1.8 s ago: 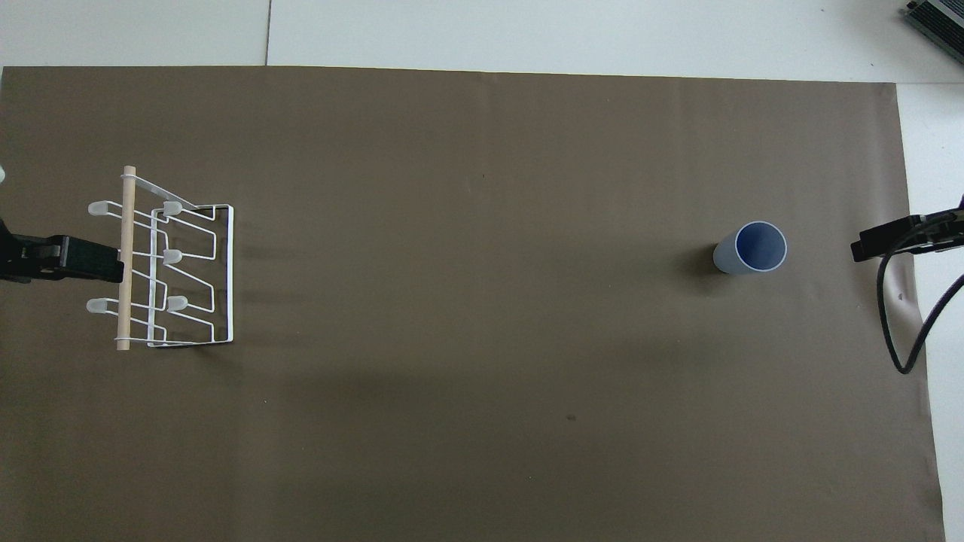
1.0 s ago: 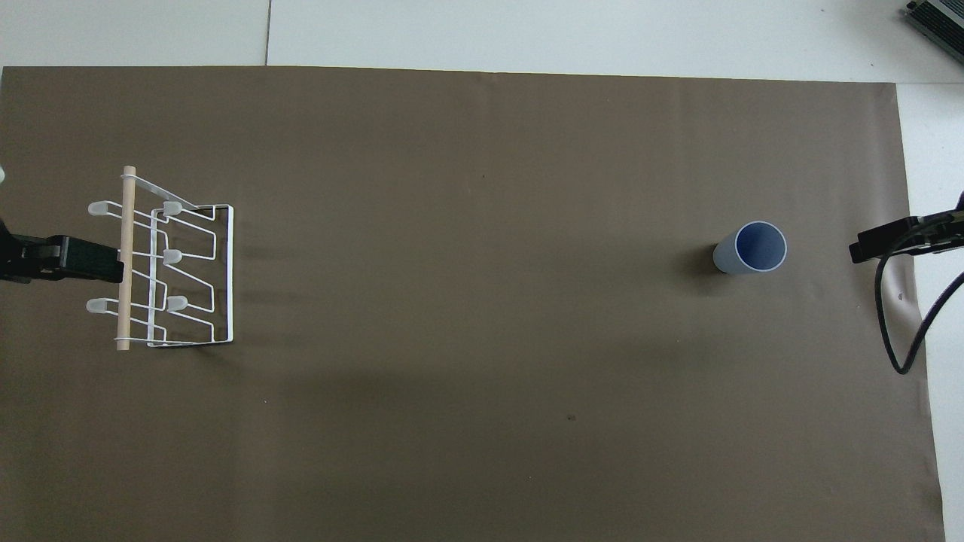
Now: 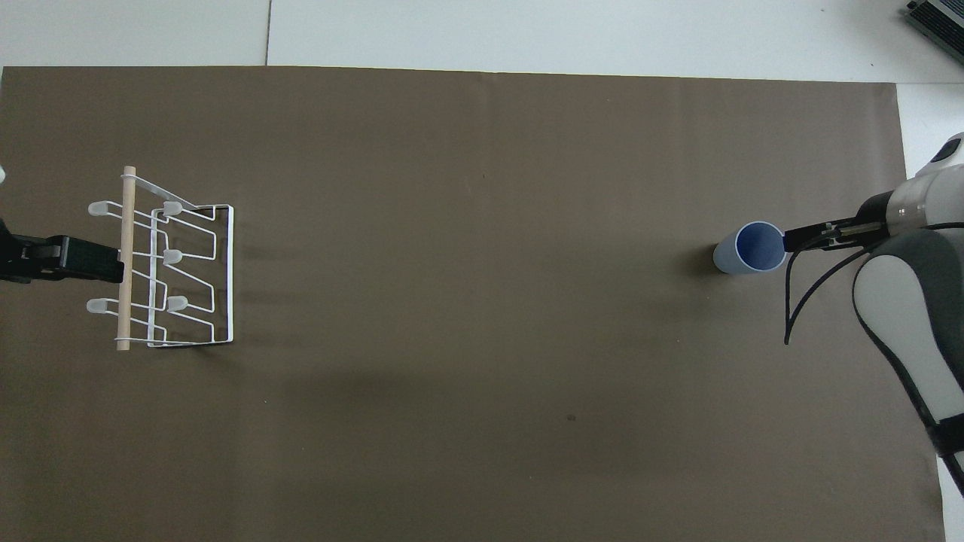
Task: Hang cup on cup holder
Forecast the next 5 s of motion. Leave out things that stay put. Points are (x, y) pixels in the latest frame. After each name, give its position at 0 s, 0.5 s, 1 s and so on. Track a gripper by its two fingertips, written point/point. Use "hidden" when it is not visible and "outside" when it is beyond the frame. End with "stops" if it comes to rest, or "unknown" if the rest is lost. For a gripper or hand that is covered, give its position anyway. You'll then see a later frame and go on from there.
blue plastic cup: (750, 248) (750, 248) (750, 248) (750, 248) (751, 249) (751, 255) (748, 261) (692, 227) (631, 197) (497, 211) (402, 220)
robot's left gripper: (113, 271)/(26, 272) (113, 271)/(26, 272) (113, 271)/(26, 272) (113, 271)/(26, 272) (113, 271)/(26, 272) (113, 271)/(26, 272) (112, 269)/(25, 274) (113, 270)/(26, 275) (127, 277)/(44, 284) (168, 259)/(112, 302) (185, 197)/(181, 287)
robot's right gripper: (849, 236)/(786, 243) (825, 238)/(766, 244) (817, 243)/(761, 249) (814, 249)/(758, 254) (811, 252)/(759, 256) (779, 260)/(766, 261) (774, 261)/(770, 262) (743, 228)/(739, 229) (653, 197)/(650, 197) (525, 215)/(522, 215) (431, 224)/(428, 223)

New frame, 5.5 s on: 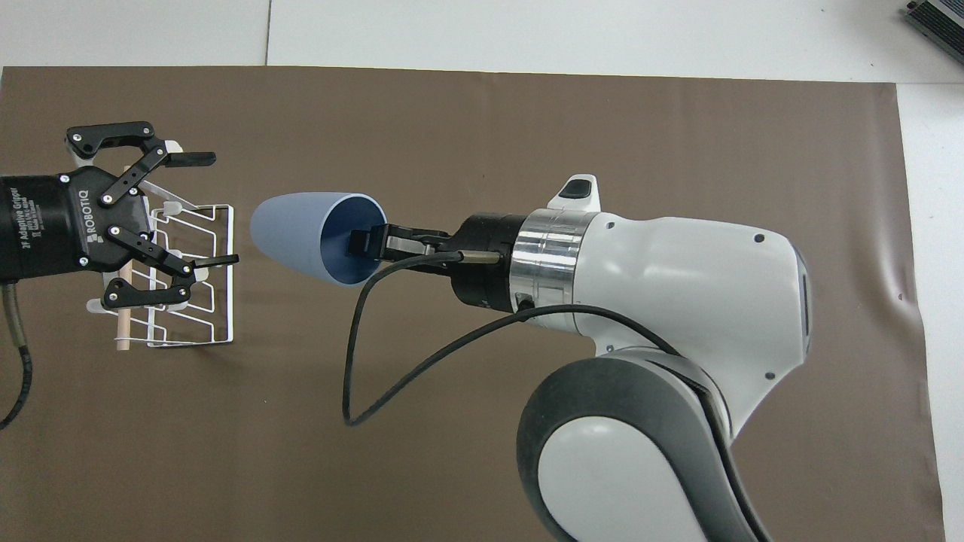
blue plastic cup: (319, 236) (309, 247) (310, 251) (309, 251) (309, 251) (310, 250) (312, 249) (315, 250) (313, 250) (291, 254) (261, 265)
robot's left gripper: (210, 160)/(231, 253) (223, 156)/(246, 251) (241, 198)/(248, 292) (251, 201)/(258, 295) (272, 190)/(282, 284) (276, 194)/(286, 286) (279, 192)/(288, 282) (288, 206)/(293, 273) (287, 207)/(292, 274) (267, 210)/(267, 274) (242, 222)/(227, 279)
robot's right gripper: (357, 243)/(354, 242) (348, 252)/(344, 251) (345, 258)/(341, 257) (345, 258)/(341, 257) (346, 258)/(342, 257) (347, 257)/(343, 256) (348, 257)/(343, 256) (351, 255)/(347, 254) (358, 258)/(339, 253) (387, 264)/(325, 248) (432, 225)/(376, 200)

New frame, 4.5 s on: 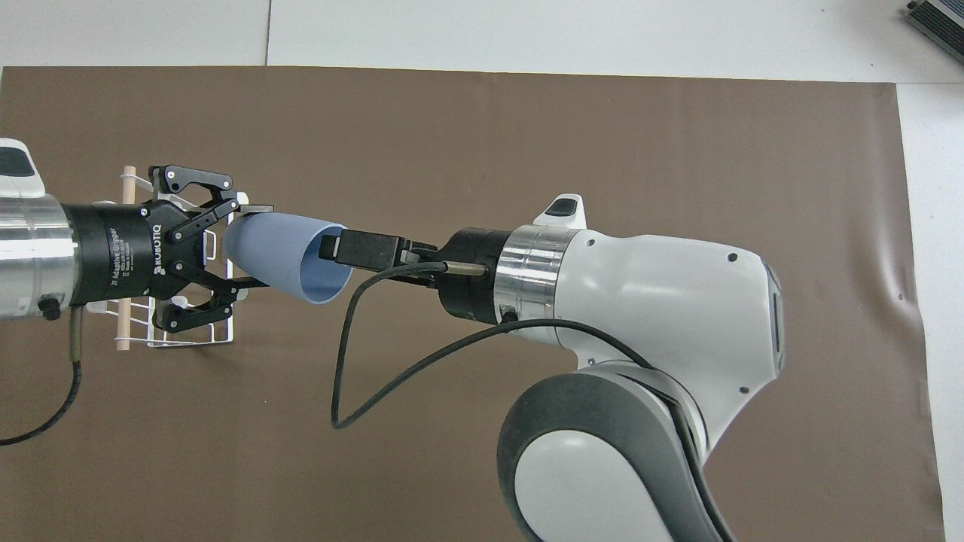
blue plastic cup: (289, 254) (258, 266) (212, 255) (172, 215) (164, 189) (155, 179) (154, 180) (164, 190) (172, 199) (180, 208) (193, 216)
robot's left gripper: (264, 210)/(264, 274) (241, 223)/(225, 279) (196, 206)/(169, 257) (155, 162)/(113, 203) (155, 131)/(110, 164) (142, 125)/(96, 156) (137, 127)/(91, 156) (147, 139)/(103, 167) (157, 146)/(114, 174) (157, 154)/(115, 182) (162, 147)/(105, 185)
robot's right gripper: (389, 264)/(325, 248) (439, 218)/(384, 193) (601, 167)/(544, 153) (760, 222)/(693, 242) (913, 200)/(838, 209) (924, 206)/(848, 212) stops

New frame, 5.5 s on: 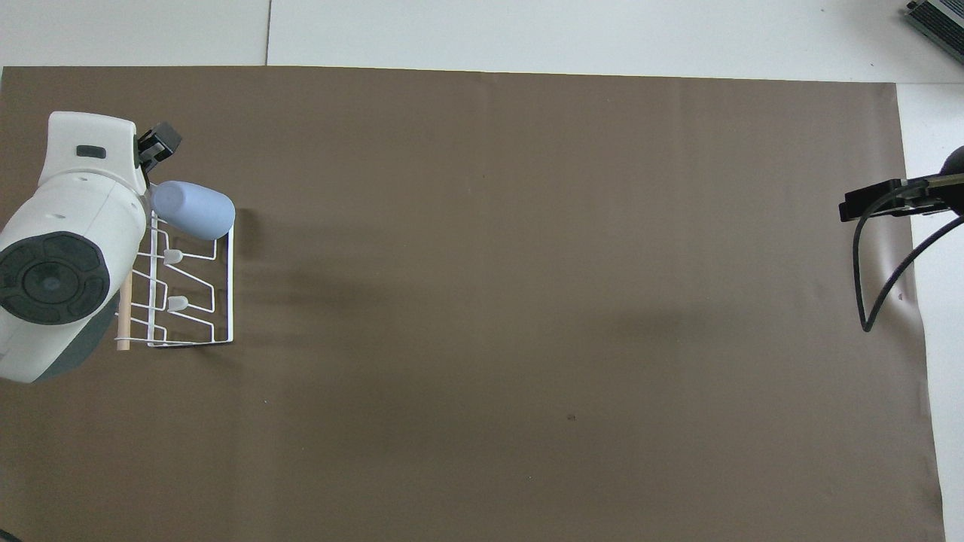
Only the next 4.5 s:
robot's left gripper: (152, 134)/(95, 174) (152, 125)/(96, 166) (148, 154)/(79, 184) (136, 182)/(56, 205) (109, 230)/(19, 239) (100, 250)/(9, 255) (106, 263)/(15, 267) (96, 267)/(4, 268) (93, 270)/(3, 268) (80, 271)/outside

